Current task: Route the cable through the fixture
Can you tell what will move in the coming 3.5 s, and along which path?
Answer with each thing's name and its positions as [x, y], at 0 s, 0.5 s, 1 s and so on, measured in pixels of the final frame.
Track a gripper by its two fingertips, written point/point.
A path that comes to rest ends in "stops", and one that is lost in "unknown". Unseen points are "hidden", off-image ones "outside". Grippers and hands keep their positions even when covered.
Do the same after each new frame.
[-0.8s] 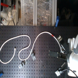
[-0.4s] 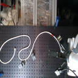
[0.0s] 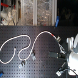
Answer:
white cable with red band: [27, 46] [27, 46] [27, 45] [27, 45] [27, 45] stops
robot's right gripper: [64, 53]/[64, 52] [63, 52]/[63, 51] [61, 53]/[61, 52] [60, 51]/[60, 50] [58, 52]/[58, 52] [57, 53]/[57, 52] [56, 53]/[56, 52] [56, 53]/[56, 52]

